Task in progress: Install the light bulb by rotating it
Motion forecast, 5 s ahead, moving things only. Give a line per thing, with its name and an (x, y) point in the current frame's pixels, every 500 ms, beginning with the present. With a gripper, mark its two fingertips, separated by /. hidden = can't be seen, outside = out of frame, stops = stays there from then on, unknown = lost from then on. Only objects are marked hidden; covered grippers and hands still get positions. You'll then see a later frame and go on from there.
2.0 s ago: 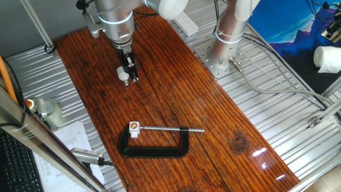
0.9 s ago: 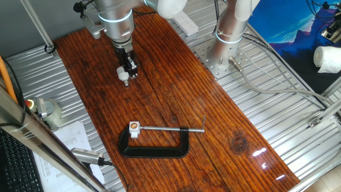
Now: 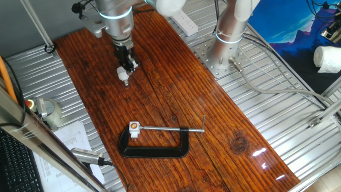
gripper: (130, 74)/(130, 74) (124, 69)/(124, 69) (117, 66)/(117, 66) (111, 68)/(111, 68) (107, 69)/(105, 69) (109, 72)/(104, 73) (109, 71)/(101, 74) (111, 72)/(98, 76) stops

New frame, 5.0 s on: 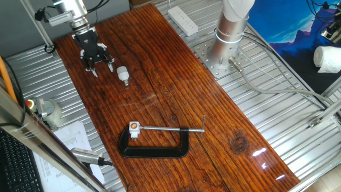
gripper: (111, 72)/(99, 77) (118, 71)/(106, 76) (118, 71)/(106, 76) (119, 71)/(107, 75) (123, 67)/(111, 71) (124, 67)/(112, 71) (125, 67)/(114, 72) stops

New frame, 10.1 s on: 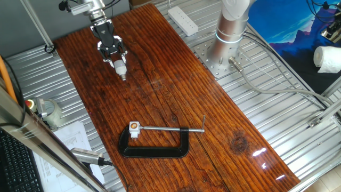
white light bulb: (120, 69) (118, 68) (114, 71) (113, 76) (113, 81) (115, 86) (117, 91) (118, 95) (117, 96) (117, 96) (119, 99)
gripper: (124, 64)/(116, 68) (122, 64)/(113, 67) (118, 66)/(109, 69) (118, 72)/(109, 74) (118, 76)/(109, 77) (119, 82)/(109, 82) (122, 89)/(113, 89) (122, 93)/(113, 92) (121, 92)/(112, 91) (121, 92)/(112, 90) (124, 98)/(116, 95)

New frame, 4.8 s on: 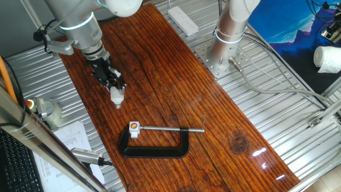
white light bulb: (117, 96) (121, 102) (121, 103) (122, 105) (127, 109) (129, 112) (130, 115) (130, 115) (131, 115) (131, 115) (130, 118)
gripper: (122, 93)/(113, 91) (126, 100)/(118, 96) (125, 101)/(117, 97) (126, 101)/(117, 97) (132, 107)/(123, 102) (136, 110)/(128, 105) (135, 114)/(127, 107) (133, 118)/(126, 111) (134, 117)/(127, 110) (133, 119)/(127, 111) (133, 121)/(127, 113)

